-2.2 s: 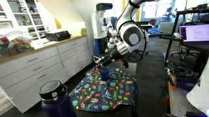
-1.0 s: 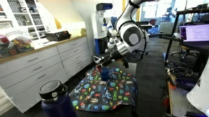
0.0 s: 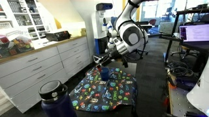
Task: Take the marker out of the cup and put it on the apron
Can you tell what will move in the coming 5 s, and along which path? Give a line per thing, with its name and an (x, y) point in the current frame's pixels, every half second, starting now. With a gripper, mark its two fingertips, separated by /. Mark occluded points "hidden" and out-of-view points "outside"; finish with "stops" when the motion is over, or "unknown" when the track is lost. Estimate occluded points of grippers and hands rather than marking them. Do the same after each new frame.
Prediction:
gripper: (100, 62)/(98, 67) (99, 61)/(98, 67) (100, 60)/(99, 66) (102, 59)/(101, 66) (103, 59)/(102, 66) (103, 62)/(102, 69) (102, 60)/(101, 68) (103, 61)/(102, 68) (103, 61)/(101, 68) (102, 62)/(101, 69) (101, 63)/(100, 70)

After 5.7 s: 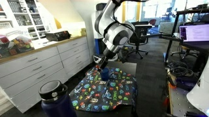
gray marker with red cap: (102, 72) (102, 72) (102, 72) (102, 72) (102, 72) (102, 72) (103, 71) (102, 70) (100, 67) (98, 64) (95, 61)
gripper: (101, 64)/(99, 71) (100, 64)/(98, 71) (98, 65)/(97, 69) (97, 67)/(97, 68) (97, 66)/(97, 68) (97, 66)/(97, 68) (97, 66)/(97, 67) (96, 64)/(96, 65) (95, 61)/(95, 62) (94, 58)/(94, 59) (91, 54)/(91, 56)

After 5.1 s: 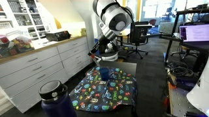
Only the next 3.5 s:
gray marker with red cap: (95, 60) (91, 64) (92, 71) (100, 79) (105, 84) (108, 88) (111, 91) (111, 91)
gripper: (90, 54)/(90, 55) (85, 56)/(85, 58) (85, 64)/(84, 65) (93, 72)/(93, 74) (99, 80)/(99, 82) (103, 84)/(103, 89) (104, 82)/(104, 91) (104, 81)/(104, 91)

